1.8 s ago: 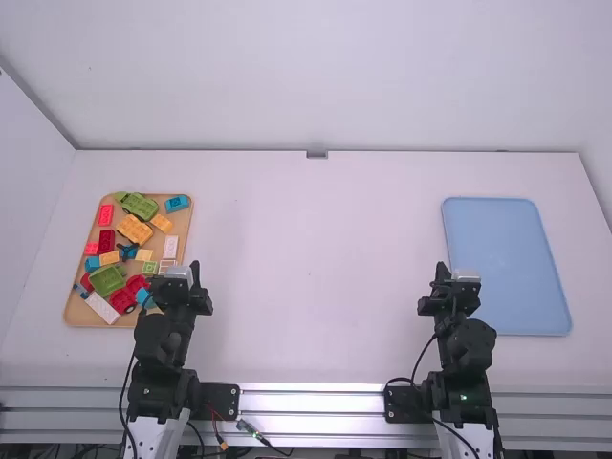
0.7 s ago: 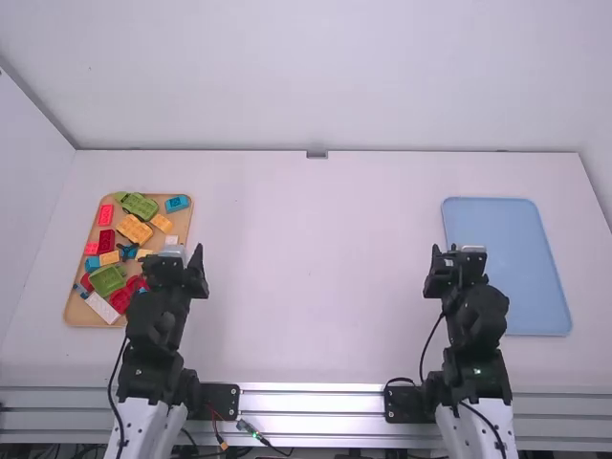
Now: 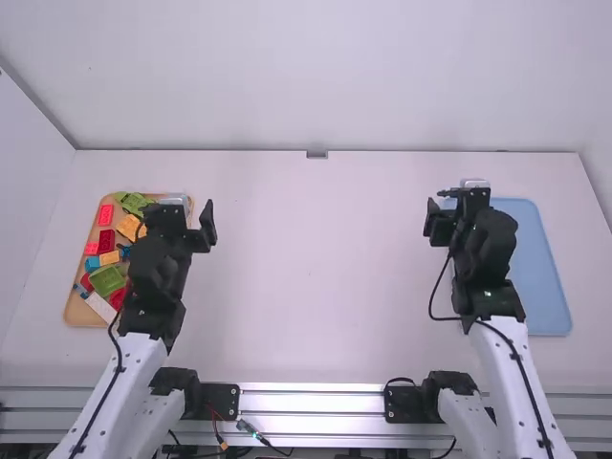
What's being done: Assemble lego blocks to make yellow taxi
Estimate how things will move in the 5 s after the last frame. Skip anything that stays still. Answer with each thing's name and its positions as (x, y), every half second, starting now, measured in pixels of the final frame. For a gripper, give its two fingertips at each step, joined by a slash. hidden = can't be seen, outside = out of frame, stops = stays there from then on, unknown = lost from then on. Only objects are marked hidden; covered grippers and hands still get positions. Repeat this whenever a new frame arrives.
yellow lego car base: (134, 229) hidden (134, 229) (134, 229) (134, 229) (134, 230) (137, 231) (138, 231) (138, 231) (134, 223) (156, 221)
robot's left gripper: (175, 201)/(209, 201) (137, 187)/(178, 174) (111, 195)/(147, 173) (104, 227)/(130, 199) (121, 237)/(147, 211) (129, 235)/(156, 211) (123, 238)/(149, 216) (130, 240)/(149, 222) (134, 241)/(149, 227) (135, 241)/(149, 229) (132, 209)/(148, 198)
robot's right gripper: (430, 198)/(466, 196) (418, 177)/(462, 174) stops

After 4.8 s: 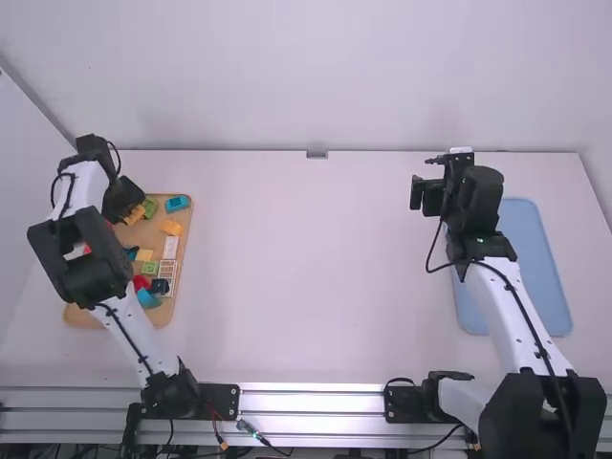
yellow lego car base: (128, 210) (198, 238) (267, 266) (309, 281) stops
robot's left gripper: (122, 217)/(137, 204) (189, 191)/(209, 187) (287, 243)/(292, 261) (306, 274)/(303, 293) (313, 269)/(312, 288) (308, 266)/(308, 285) (307, 269)/(308, 287) (308, 267)/(308, 286) (308, 259)/(309, 293) (305, 238)/(308, 272) (174, 178)/(212, 179)

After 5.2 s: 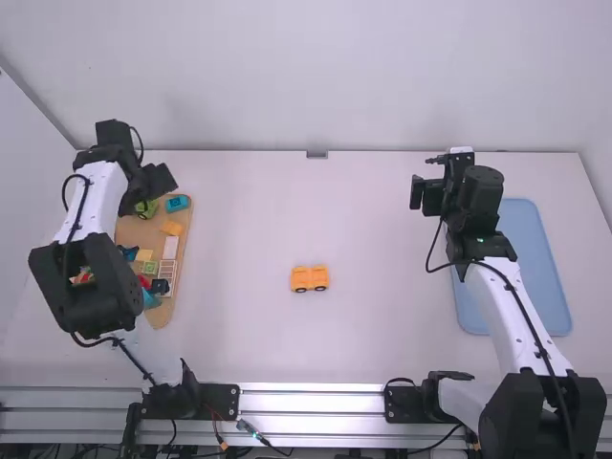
pale yellow lego brick: (144, 255) (144, 255) (144, 255) (144, 255) (145, 255) (145, 255) (142, 248) (179, 239) (240, 259) (259, 275) (262, 278)
robot's left gripper: (134, 208)/(169, 188) (134, 248)/(154, 215) (134, 252)/(153, 220) (131, 266)/(147, 236) (137, 267)/(150, 243) (142, 260)/(146, 253) (137, 255)/(140, 248) (169, 241)/(172, 235) (238, 265)/(239, 258) (254, 277)/(256, 270) (258, 282)/(260, 275)

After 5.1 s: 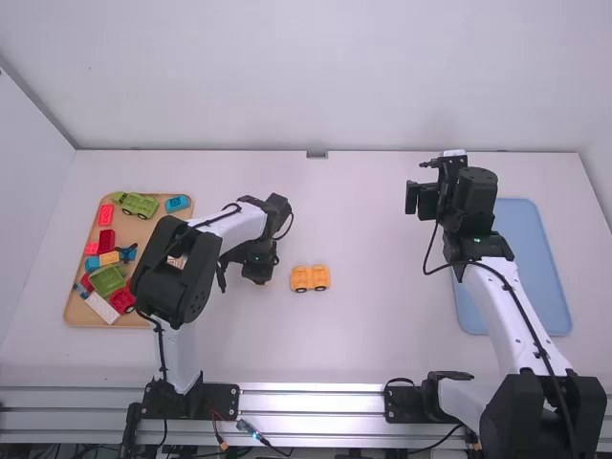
robot's left gripper: (259, 283)/(261, 274) (255, 295)/(262, 268) (261, 236)/(286, 220) (273, 208)/(299, 231) (279, 235)/(269, 267) (275, 245)/(267, 279) (273, 260)/(268, 294) (270, 267)/(267, 294) (268, 276)/(267, 287) (267, 279)/(267, 282) (265, 268)/(266, 273)
robot's right gripper: (408, 182)/(452, 177) (408, 182)/(452, 177) (408, 182)/(452, 177) (411, 184)/(455, 179) (376, 215)/(405, 186) (340, 250)/(350, 215) (333, 279)/(335, 240) (323, 291)/(327, 253) (327, 291)/(332, 253) (327, 293)/(331, 255) (320, 288)/(326, 252)

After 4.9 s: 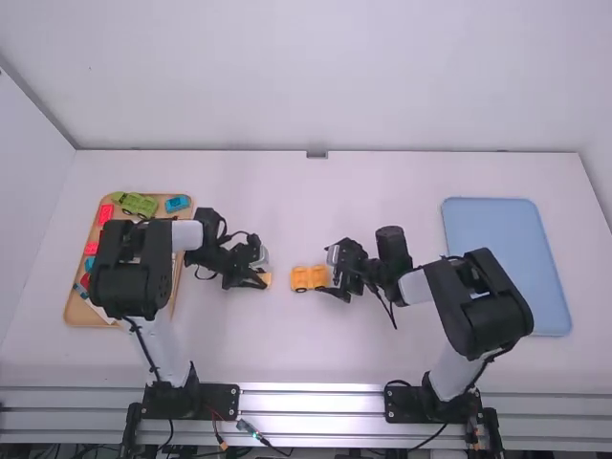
pale yellow lego brick: (264, 278) (271, 259) (275, 260) (277, 261) (280, 265) (290, 270) (302, 275) stops
robot's left gripper: (265, 275)/(265, 281) (273, 257)/(273, 263) (280, 258)/(282, 265) (280, 257)/(282, 265) (280, 264)/(282, 272) (299, 269)/(299, 277) (305, 268)/(305, 276) (306, 270)/(307, 277) (312, 275)/(312, 282) (305, 273)/(306, 280) (302, 273)/(303, 280)
robot's right gripper: (319, 286)/(326, 250) (319, 288)/(323, 251) (316, 289)/(316, 255) (309, 296)/(308, 264) (309, 287)/(310, 268) (315, 287)/(316, 268) (316, 290)/(316, 270) stops

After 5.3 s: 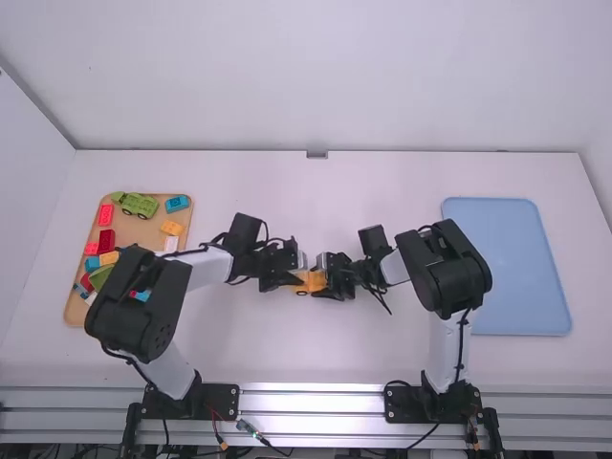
robot's left gripper: (301, 271)/(301, 279) (303, 274)/(304, 281) (305, 273)/(305, 282) (303, 265)/(305, 294) (304, 265)/(305, 273) (303, 273)/(303, 273) (307, 276)/(307, 276) (307, 276)/(307, 276) (305, 275)/(305, 275) (285, 203)/(300, 236) (220, 195)/(250, 207)
robot's right gripper: (313, 292)/(313, 272) (313, 292)/(313, 272) (313, 292)/(313, 271) (313, 292)/(313, 271) (314, 293)/(313, 271) (314, 293)/(313, 271) (314, 293)/(314, 271) (315, 293)/(314, 271) (315, 293)/(314, 270) (317, 294)/(317, 264) (335, 294)/(343, 262)

